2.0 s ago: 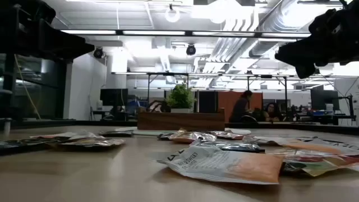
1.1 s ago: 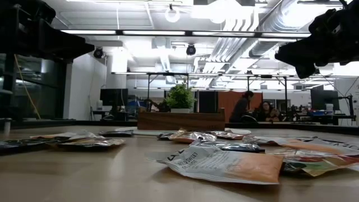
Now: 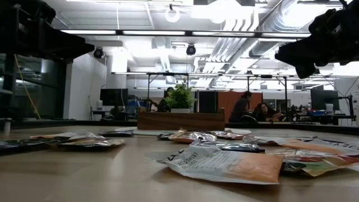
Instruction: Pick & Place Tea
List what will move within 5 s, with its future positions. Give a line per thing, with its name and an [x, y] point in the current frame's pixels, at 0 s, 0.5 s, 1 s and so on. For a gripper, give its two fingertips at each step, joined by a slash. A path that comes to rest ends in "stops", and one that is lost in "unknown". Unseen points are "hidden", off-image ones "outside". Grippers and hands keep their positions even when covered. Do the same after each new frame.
robot's left gripper: [93, 50]/[83, 44] [93, 49]/[84, 43] [93, 50]/[84, 39] [92, 50]/[84, 37] [88, 35]/[78, 20] [82, 23]/[69, 5] [73, 31]/[62, 12] [79, 37]/[74, 20] [66, 66]/[74, 56] [77, 98]/[85, 93] [107, 104]/[115, 100]

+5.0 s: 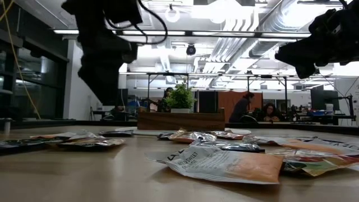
dark purple tea packet: [116, 134] [116, 134] [118, 134] [119, 134] [119, 133] [117, 132] [116, 131] [113, 123] [118, 111] [144, 88] [149, 82]
robot's left gripper: [107, 104]/[115, 100] [105, 124]/[113, 127] [106, 133]/[113, 137] [106, 136]/[114, 138] [101, 141]/[106, 144] [100, 142]/[104, 144] [100, 143]/[101, 143] [98, 133]/[98, 133] [117, 107]/[117, 107] [143, 85]/[143, 85] [146, 74]/[146, 74]

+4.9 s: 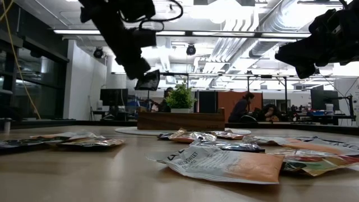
dark purple tea packet: [148, 81] [154, 85] [156, 91] [157, 99] [158, 105] [158, 108] [158, 111] [157, 113] stops
robot's left gripper: [144, 78]/[144, 78] [151, 75]/[151, 75] [155, 93]/[155, 93] [155, 101]/[155, 101] [153, 104]/[153, 104] [152, 108]/[152, 108] [153, 110]/[153, 110] [151, 107]/[154, 111] [147, 103]/[150, 108] [155, 89]/[158, 91] [159, 97]/[159, 96]

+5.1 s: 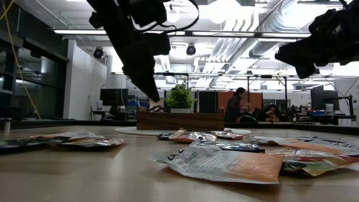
dark purple tea packet: [172, 136] [172, 136] [172, 136] [172, 136] [172, 136] [173, 135] [171, 134] [168, 131] [165, 128] [169, 124] [170, 125]
orange foil tea packet: [192, 137] [192, 137] [192, 137] [192, 137] [192, 136] [189, 135] [186, 137] [179, 138] [173, 140] [173, 140] [177, 140]
robot's left gripper: [157, 101]/[158, 99] [165, 113]/[165, 113] [165, 120]/[166, 121] [163, 127]/[164, 132] [163, 127]/[163, 132] [161, 135]/[164, 139] [161, 137]/[162, 139] [160, 139]/[160, 139] [156, 125]/[156, 125] [159, 122]/[159, 122] [160, 121]/[160, 121]

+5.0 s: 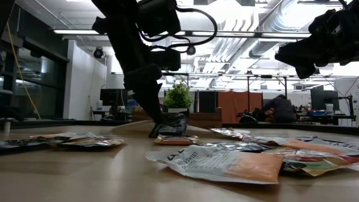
dark purple tea packet: [170, 125] [168, 120] [169, 114] [164, 117] [159, 120] [156, 120] [165, 116] [170, 114] [173, 112] stops
red foil tea packet: [228, 134] [230, 133] [236, 136] [237, 136] stops
round white woven placemat: [179, 127] [179, 125] [178, 123] [176, 124] [174, 125] [172, 126] [176, 124] [178, 124] stops
robot's left gripper: [160, 121]/[160, 121] [158, 118]/[158, 118] [158, 111]/[158, 111] [156, 113]/[156, 113] [144, 117]/[144, 117] [149, 116]/[149, 116] [158, 112]/[158, 112] [162, 111]/[162, 111] stops
robot's right gripper: [280, 50]/[275, 57] [280, 50]/[275, 56] [280, 50]/[275, 57] [280, 50]/[275, 57] [280, 50]/[275, 57] [280, 50]/[275, 57] [280, 50]/[275, 57] [278, 45]/[274, 53] [280, 44]/[274, 55] [251, 64]/[246, 73] [202, 84]/[203, 93]

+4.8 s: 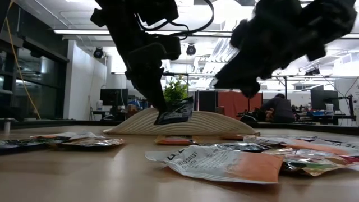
dark purple tea packet: [175, 111] [175, 111] [177, 110] [178, 110] [179, 111] [178, 111] [179, 110] [179, 101] [180, 92] [181, 82] [187, 69]
round white woven placemat: [179, 123] [179, 123] [180, 122] [181, 122] [181, 122] [181, 122] [181, 123] [181, 126] [181, 129] stops
robot's left gripper: [164, 110]/[164, 110] [164, 110]/[164, 110] [165, 108]/[166, 108] [169, 106]/[169, 106] [168, 107]/[168, 107] [166, 108]/[166, 108] [164, 109]/[165, 109] [155, 103]/[157, 105] [140, 96]/[141, 96] [153, 87]/[155, 84] [174, 62]/[178, 49]
robot's right gripper: [212, 82]/[211, 91] [197, 90]/[198, 103] [193, 84]/[197, 103] [178, 90]/[183, 108] [177, 100]/[181, 112] [179, 105]/[179, 105] [179, 105]/[179, 105] [179, 105]/[179, 105] [175, 89]/[175, 89] [183, 73]/[183, 73] [192, 44]/[192, 44]

